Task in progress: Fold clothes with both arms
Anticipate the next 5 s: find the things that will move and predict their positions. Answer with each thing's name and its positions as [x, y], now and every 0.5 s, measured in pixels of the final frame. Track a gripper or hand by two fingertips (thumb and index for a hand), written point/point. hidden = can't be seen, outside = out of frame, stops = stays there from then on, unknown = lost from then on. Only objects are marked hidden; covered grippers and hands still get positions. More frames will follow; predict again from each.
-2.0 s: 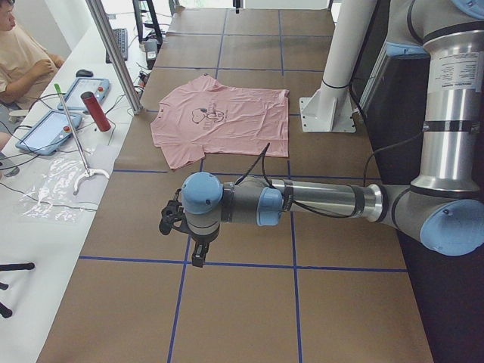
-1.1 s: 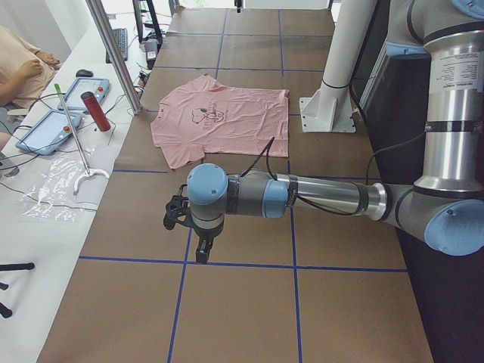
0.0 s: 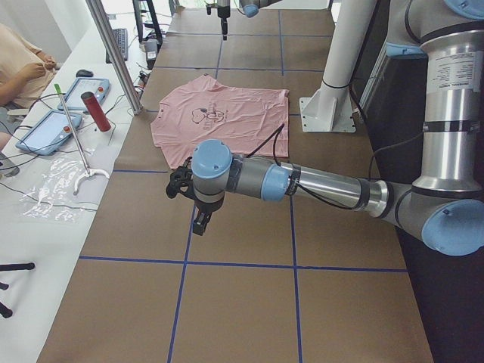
hand on the left: [42, 64]/[46, 69] [42, 64]/[46, 69] [42, 64]/[46, 69] [42, 64]/[47, 69] [43, 64]/[47, 69] [47, 67]/[52, 72] [51, 72]/[56, 75] [52, 76]/[57, 77] outside outside outside
robot's right gripper: [226, 41]/[224, 36] [212, 59]/[214, 53] [207, 73]/[209, 68] [207, 77]/[210, 72] [204, 77]/[207, 72] [204, 78]/[206, 74] [205, 78]/[206, 75] [202, 78]/[202, 78] [201, 88]/[201, 87] [195, 94]/[196, 94] [191, 95]/[195, 91]

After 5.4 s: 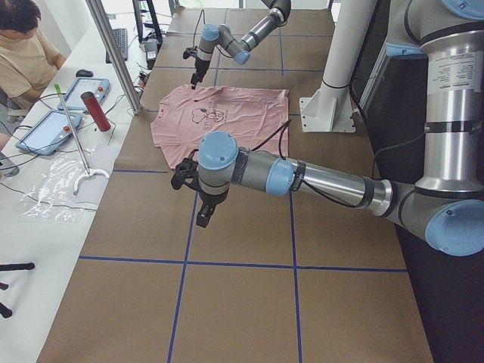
robot's left gripper: [204, 220]/[215, 195] [192, 188]/[201, 166] [183, 164]/[188, 145] [175, 169]/[181, 151] [173, 171]/[178, 159] [170, 173]/[174, 163] [170, 173]/[174, 164] [173, 159]/[173, 159] [181, 135]/[181, 134] [182, 129]/[182, 128] [185, 129]/[186, 125]
robot's right gripper: [192, 84]/[199, 78] [195, 52]/[201, 48] [209, 25]/[214, 23] [216, 14]/[222, 13] [216, 12]/[222, 11] [215, 11]/[221, 10] [216, 12]/[221, 10] [215, 13]/[221, 11] [215, 14]/[220, 13] [216, 18]/[220, 16] [217, 21]/[221, 20]

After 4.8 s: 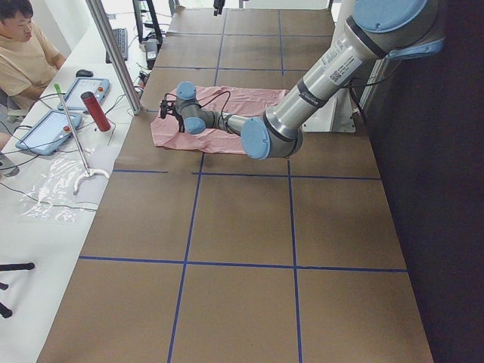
robot's left gripper: [182, 130]/[182, 129] [197, 130]/[198, 118] [210, 131]/[211, 117] stops
robot's right gripper: [216, 18]/[220, 17] [218, 31]/[223, 30] [238, 63]/[246, 61] [266, 84]/[274, 81] [276, 92]/[283, 88] [280, 94]/[286, 91] [280, 94]/[286, 91] [280, 94]/[286, 91] [283, 93]/[283, 93] stops

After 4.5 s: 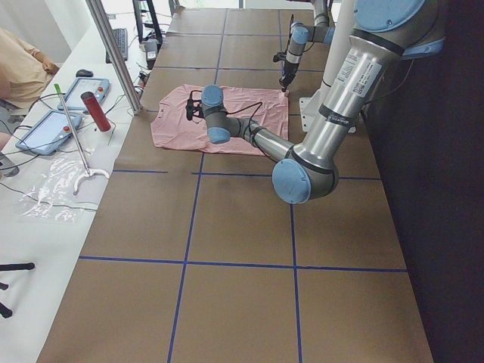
hand on the right: [50, 71]/[56, 73] [50, 71]/[56, 73] [50, 70]/[56, 73] [48, 66]/[53, 70] [46, 62]/[50, 66] [45, 62]/[50, 65] [44, 61]/[49, 64] [44, 61]/[49, 64] [43, 60]/[49, 63] [42, 59]/[48, 61] [41, 57]/[47, 59]
robot's left gripper: [210, 131]/[211, 117] [210, 131]/[211, 116] [226, 130]/[224, 115] [257, 145]/[253, 131] [278, 153]/[272, 140] [285, 154]/[278, 142] [287, 157]/[280, 146] [287, 159]/[280, 149] [284, 154]/[283, 152] [286, 145]/[285, 145] [294, 127]/[293, 127]
robot's right gripper: [283, 92]/[283, 92] [284, 90]/[284, 90] [284, 89]/[284, 89] [284, 89]/[284, 89] [284, 90]/[284, 90] [284, 90]/[284, 90] [284, 90]/[284, 90] [284, 90]/[284, 90] [284, 90]/[284, 90] [284, 89]/[284, 89] [285, 81]/[285, 81]

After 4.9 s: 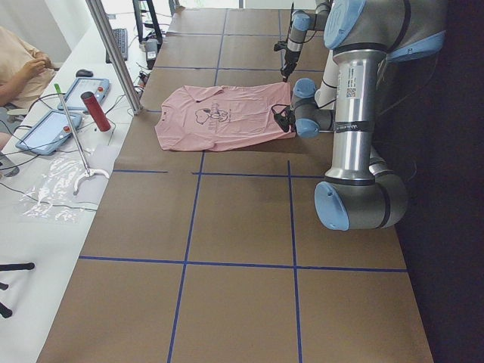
pink t-shirt: [223, 117] [220, 118] [216, 118] [212, 119] [204, 119] [201, 119] stops
hand on the right: [42, 57]/[48, 60] [41, 55]/[47, 54] [40, 53]/[46, 49] [35, 48]/[40, 40] [19, 35]/[20, 20] [16, 29]/[21, 14] [14, 24]/[23, 9] [18, 38]/[24, 26] [23, 50]/[27, 41] [29, 52]/[36, 47] [32, 53]/[38, 48]
robot's left gripper: [292, 131]/[292, 131] [295, 118]/[295, 118] [278, 116]/[277, 116] [235, 124]/[234, 124] [198, 133]/[198, 133] [178, 136]/[178, 136] [170, 138]/[169, 138] [168, 142]/[168, 142] [168, 145]/[167, 141] [170, 138]/[169, 133] [174, 138]/[173, 134]
robot's right gripper: [284, 83]/[284, 83] [284, 76]/[284, 76] [265, 74]/[265, 74] [231, 73]/[231, 73] [206, 75]/[206, 75] [189, 80]/[189, 80] [182, 79]/[182, 79] [180, 79]/[180, 79] [181, 79]/[181, 79] [203, 83]/[208, 80] [223, 85]/[230, 82]

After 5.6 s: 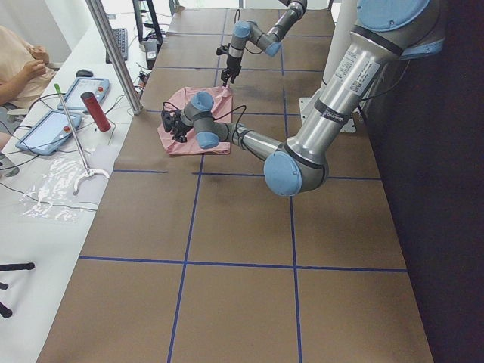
pink t-shirt: [197, 121] [206, 117] [215, 113] [228, 108] [247, 101] stops
hand on the right: [33, 54]/[39, 48] [33, 53]/[41, 48] [34, 53]/[43, 47] [33, 52]/[42, 46] [29, 49]/[35, 42] [29, 51]/[35, 44] [30, 52]/[36, 47] [34, 55]/[41, 53] [39, 57]/[46, 59] stops
robot's left gripper: [174, 139]/[173, 135] [174, 138]/[173, 134] [174, 135]/[173, 130] [176, 129]/[175, 124] [190, 123]/[189, 118] [219, 125]/[216, 118] [249, 134]/[244, 128] [256, 135]/[251, 129] [254, 134]/[249, 128] [253, 136]/[248, 130] [252, 137]/[247, 132]
robot's right gripper: [224, 88]/[231, 84] [224, 88]/[228, 87] [232, 84]/[233, 84] [269, 72]/[269, 72] [290, 71]/[292, 69] [269, 59]/[278, 55] [252, 52]/[260, 49] [250, 54]/[258, 50] stops

